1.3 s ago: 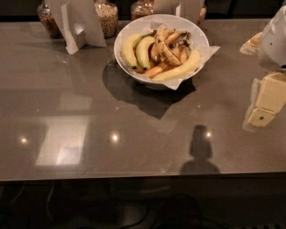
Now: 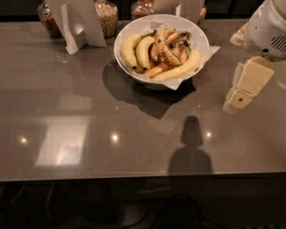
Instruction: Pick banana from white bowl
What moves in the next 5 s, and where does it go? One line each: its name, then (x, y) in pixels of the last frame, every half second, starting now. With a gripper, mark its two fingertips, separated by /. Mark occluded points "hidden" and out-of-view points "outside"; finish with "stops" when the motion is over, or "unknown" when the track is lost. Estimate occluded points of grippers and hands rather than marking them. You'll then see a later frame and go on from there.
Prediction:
robot gripper: (227, 110)/(232, 41) (224, 109)/(231, 40) (217, 107)/(227, 38) (207, 104)/(221, 36) (201, 102)/(216, 36) (196, 100)/(213, 34) (185, 97)/(204, 32) (173, 93)/(194, 31) (168, 91)/(190, 34) (165, 83)/(183, 37) (162, 75)/(176, 40)

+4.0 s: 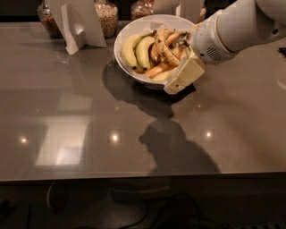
robot gripper: (168, 91)/(190, 34) (165, 83)/(183, 37) (162, 75)/(176, 40) (159, 69)/(172, 41) (160, 66)/(173, 39) (158, 63)/(171, 39) (158, 61)/(170, 39) (158, 59)/(168, 40) (159, 56)/(167, 41) (161, 55)/(167, 42) (161, 55)/(168, 42)

